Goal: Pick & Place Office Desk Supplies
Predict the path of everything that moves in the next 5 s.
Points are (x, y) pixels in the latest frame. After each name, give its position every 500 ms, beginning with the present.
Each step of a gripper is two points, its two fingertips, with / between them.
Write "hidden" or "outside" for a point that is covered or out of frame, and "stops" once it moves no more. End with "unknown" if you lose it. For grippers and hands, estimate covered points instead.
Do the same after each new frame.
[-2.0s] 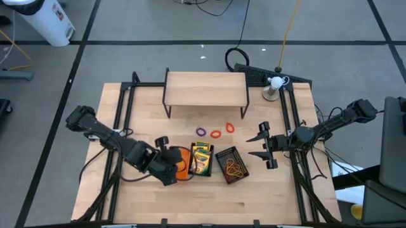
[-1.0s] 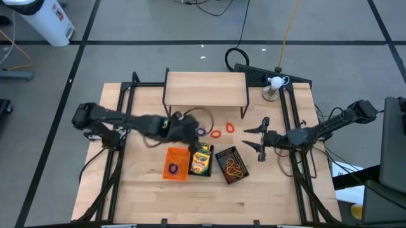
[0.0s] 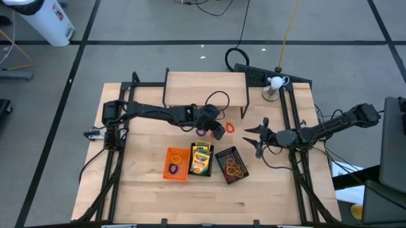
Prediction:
robot's left gripper: (219, 124)/(223, 128) (218, 128)/(223, 132) (218, 130)/(223, 133) (217, 129)/(222, 132) (221, 132)/(226, 134) (227, 130)/(231, 133) (228, 134)/(232, 137) (223, 132)/(226, 136) (215, 129)/(219, 134) (219, 126)/(224, 130) (218, 128)/(222, 132)

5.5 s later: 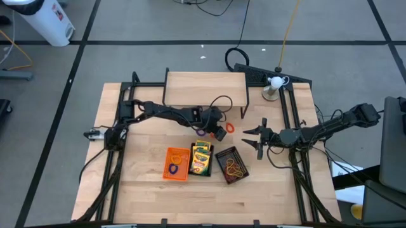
red hair tie: (216, 134) (215, 136) (215, 136) (215, 136) (214, 136) hidden hidden (216, 141) hidden (181, 171) (181, 172)
robot's left gripper: (219, 129)/(223, 133) (220, 133)/(224, 136) (221, 137)/(225, 140) (220, 139)/(222, 143) (218, 141)/(219, 142) (223, 139)/(223, 139) (228, 129)/(228, 129) (211, 148)/(211, 148) (188, 160)/(188, 160) (185, 162)/(185, 162) (187, 145)/(190, 150)

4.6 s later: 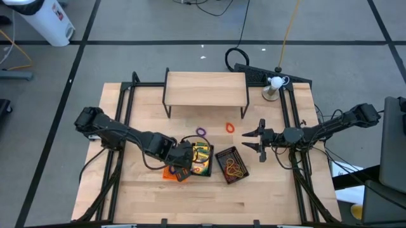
robot's left gripper: (185, 162)/(185, 163) (187, 138)/(191, 143) (200, 127)/(203, 132) (207, 126)/(209, 131) (208, 126)/(209, 132) (208, 131)/(210, 136) (208, 135)/(210, 140) stops
robot's right gripper: (242, 142)/(242, 135) (242, 141)/(242, 134) (241, 136)/(242, 129) (240, 133)/(242, 127) (237, 132)/(239, 126) (232, 133)/(234, 128) (227, 136)/(228, 130) (230, 132)/(231, 126) (231, 135)/(232, 130) (233, 134)/(233, 133) (229, 127)/(229, 127)

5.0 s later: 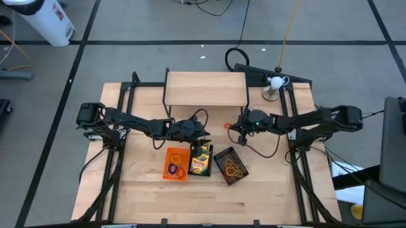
red hair tie: (228, 126) (225, 130) (224, 132) (223, 132) (222, 133) (221, 132) (219, 133) (207, 138) (186, 157) (179, 167) (180, 167)
robot's left gripper: (210, 135)/(211, 140) (214, 126)/(215, 132) (218, 128)/(219, 135) (218, 129)/(219, 136) (219, 129)/(219, 136) (219, 129)/(220, 135) (220, 132)/(220, 132) (203, 137)/(203, 137) (175, 161)/(175, 162) (174, 161)/(175, 166) (179, 121)/(184, 128)
robot's right gripper: (229, 127)/(229, 127) (230, 131)/(230, 131) (228, 133)/(228, 133) (228, 133)/(228, 133) (227, 133)/(227, 133) (225, 134)/(225, 134) (225, 134)/(225, 133) (226, 136)/(224, 129) (226, 137)/(224, 127) (226, 135)/(224, 126) (228, 122)/(229, 113)

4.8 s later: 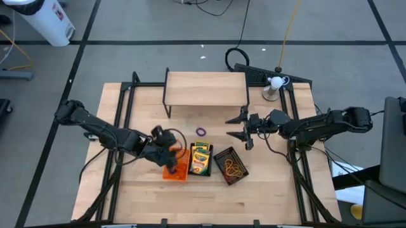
purple hair tie: (201, 132) (201, 132) (201, 132) (201, 132) (201, 132) (201, 132) (201, 132) (201, 132) (203, 132) (205, 133) (194, 146)
robot's left gripper: (177, 143)/(181, 150) (187, 100)/(193, 107) (196, 104)/(199, 109) (194, 132)/(198, 136) (196, 127)/(200, 131) (196, 127)/(200, 131) (196, 126)/(200, 129) (197, 126)/(201, 130) (200, 128)/(201, 128) (210, 126)/(210, 126) (192, 143)/(192, 143)
robot's right gripper: (226, 133)/(225, 123) (230, 107)/(233, 99) (230, 107)/(232, 100) (228, 128)/(229, 121) (227, 132)/(228, 124) stops

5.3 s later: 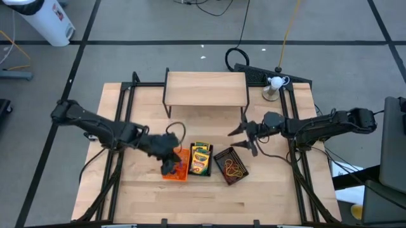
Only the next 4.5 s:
robot's left gripper: (182, 159)/(182, 159) (179, 165)/(180, 167) (181, 162)/(184, 169) (182, 167)/(185, 173) (183, 170)/(186, 176) stops
robot's right gripper: (230, 143)/(227, 134) (235, 157)/(231, 150) (239, 169)/(235, 161) (245, 185)/(241, 176) (242, 186)/(238, 177) (240, 185)/(236, 177) (240, 185)/(236, 177) (240, 186)/(236, 178) (239, 188)/(235, 180) (237, 180)/(237, 179)

